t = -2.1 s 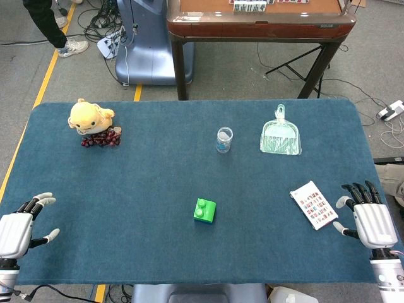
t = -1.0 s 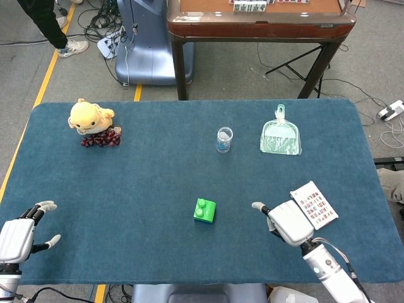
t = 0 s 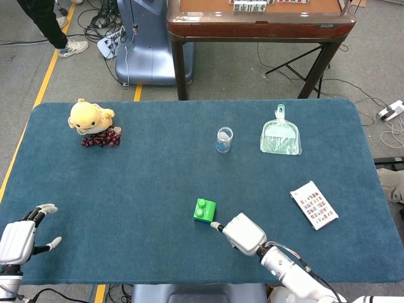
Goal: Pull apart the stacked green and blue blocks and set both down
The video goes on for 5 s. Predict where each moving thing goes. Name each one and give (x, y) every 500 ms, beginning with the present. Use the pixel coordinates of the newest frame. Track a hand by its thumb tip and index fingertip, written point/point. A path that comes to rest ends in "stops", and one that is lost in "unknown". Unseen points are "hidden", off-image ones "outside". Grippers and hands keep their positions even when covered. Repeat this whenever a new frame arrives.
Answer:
green toy block: (205, 210) (205, 210) (207, 207) (209, 205) (209, 205) (209, 205) (209, 205) (209, 205) (209, 205) (212, 198) (212, 183)
blue toy block: (205, 214) (205, 214) (207, 211) (209, 208) (209, 208) (209, 208) (209, 208) (209, 208) (209, 208) (211, 201) (207, 185)
left robot hand: (61, 238)/(57, 209) (61, 239)/(57, 210) (61, 240)/(57, 211) (62, 240)/(58, 211) (63, 240)/(59, 212) (63, 240)/(59, 212) (63, 241)/(60, 212) (64, 242)/(60, 213) (64, 242)/(61, 214) (69, 238)/(65, 209) (96, 224)/(95, 189)
right robot hand: (230, 242)/(211, 224) (222, 241)/(205, 225) (226, 235)/(210, 218) (235, 224)/(221, 211) (239, 221)/(225, 198) (233, 224)/(217, 183) (225, 220)/(211, 185) (220, 217)/(209, 188) (216, 216)/(209, 193) (217, 209)/(212, 186) (216, 196)/(213, 170)

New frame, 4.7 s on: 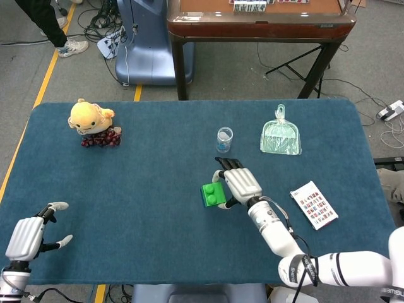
green toy block: (214, 194) (210, 175) (192, 178) (179, 180) (176, 182) (175, 184) (174, 185) (174, 185) (174, 184) (174, 183) (190, 179)
blue toy block: (211, 196) (205, 178) (186, 181) (173, 183) (170, 184) (169, 187) (168, 188) (168, 188) (169, 187) (167, 190) (166, 196)
left robot hand: (72, 236)/(68, 205) (112, 216)/(112, 179) (142, 218)/(143, 177) (162, 212)/(162, 174) (165, 202)/(162, 172) (165, 201)/(163, 173) (167, 202)/(163, 174) (167, 202)/(163, 174) (166, 201)/(162, 174) (166, 202)/(160, 175) (168, 207)/(164, 181)
right robot hand: (218, 206)/(214, 182) (215, 189)/(212, 162) (197, 192)/(194, 164) (184, 195)/(180, 166) (180, 197)/(176, 168) (179, 198)/(175, 170) (179, 199)/(174, 170) (179, 199)/(174, 170) (179, 199)/(174, 170) (178, 197)/(174, 168) (194, 192)/(191, 165)

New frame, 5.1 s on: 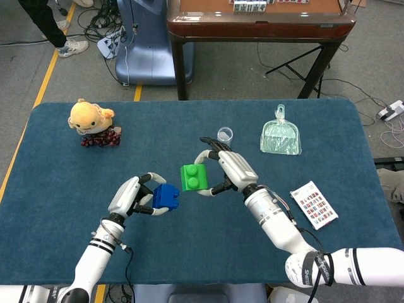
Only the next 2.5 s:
green toy block: (194, 177) (220, 182) (232, 185) (248, 186) (258, 187) (258, 187)
left robot hand: (169, 208)/(165, 182) (175, 212)/(173, 183) (162, 207)/(157, 165) (104, 203)/(93, 159) (49, 213)/(32, 169) (20, 232)/(0, 189)
right robot hand: (198, 191)/(195, 164) (221, 194)/(220, 165) (233, 193)/(233, 148) (272, 196)/(274, 155) (309, 205)/(313, 169) (330, 217)/(335, 184)

